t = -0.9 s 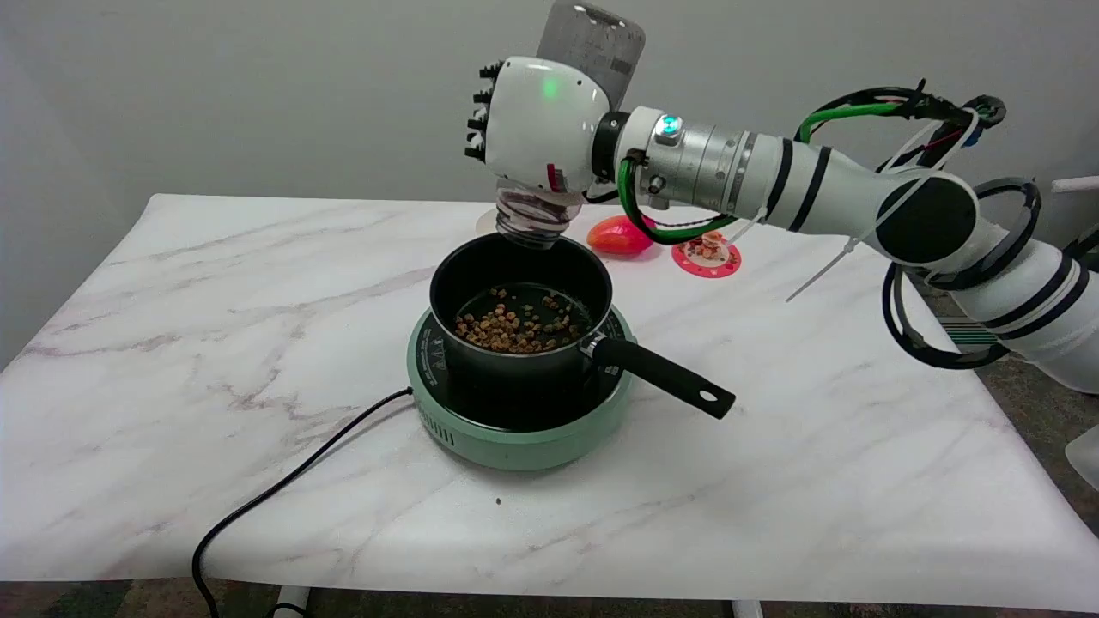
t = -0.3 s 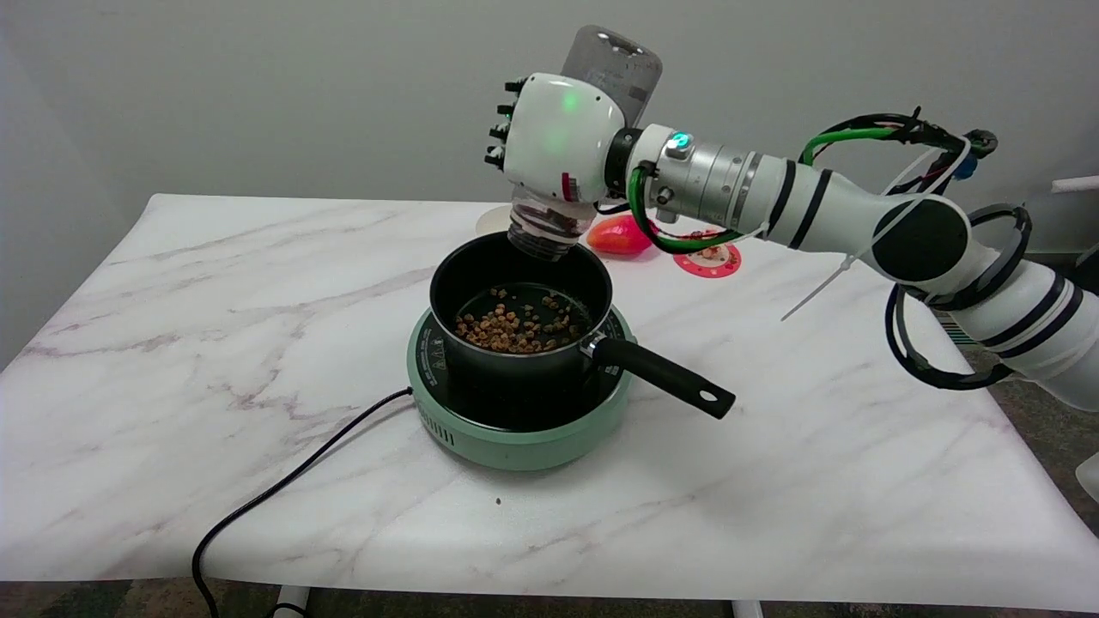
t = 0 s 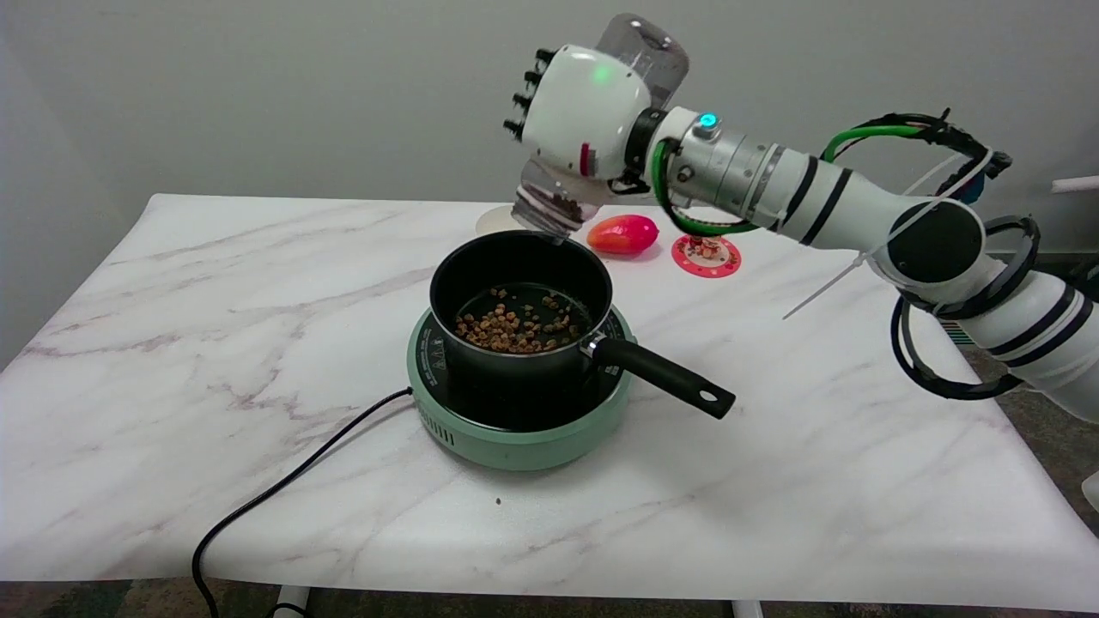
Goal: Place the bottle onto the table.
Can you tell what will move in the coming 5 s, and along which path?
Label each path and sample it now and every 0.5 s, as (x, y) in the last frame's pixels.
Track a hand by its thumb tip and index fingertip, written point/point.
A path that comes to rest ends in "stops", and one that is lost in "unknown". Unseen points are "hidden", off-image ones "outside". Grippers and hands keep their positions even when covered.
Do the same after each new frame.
clear bottle with beige sleeve: (599, 125) (693, 115) (786, 144) (853, 207) (888, 249) (859, 249) (830, 251) (810, 263) (804, 280) (805, 287) (806, 292)
five-fingered robot hand: (620, 151)/(567, 141) (686, 170)/(651, 100) (750, 214)/(736, 118) (800, 269)/(806, 190) (828, 295)/(848, 229) (804, 282)/(824, 227) (776, 278)/(797, 227) (760, 291)/(781, 236) (754, 305)/(775, 248) (764, 306)/(774, 251) (774, 308)/(775, 252)

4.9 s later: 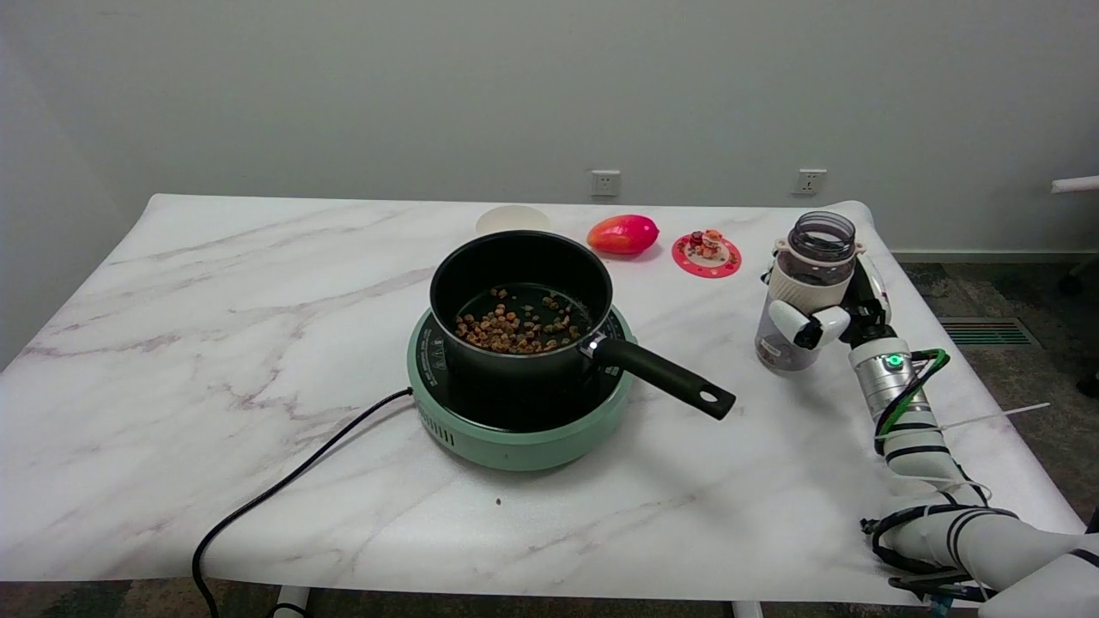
clear bottle with beige sleeve: (805, 292) (811, 296) (814, 298) (819, 299) (829, 302) (839, 302) stops
five-fingered robot hand: (773, 307)/(774, 252) (783, 316)/(780, 251) (789, 318)/(785, 248) (796, 320)/(792, 244) (808, 326)/(801, 242) (819, 333)/(813, 242) (824, 335)/(820, 238) (824, 334)/(823, 231) (824, 334)/(826, 224) (828, 333)/(831, 220) (865, 331)/(882, 219)

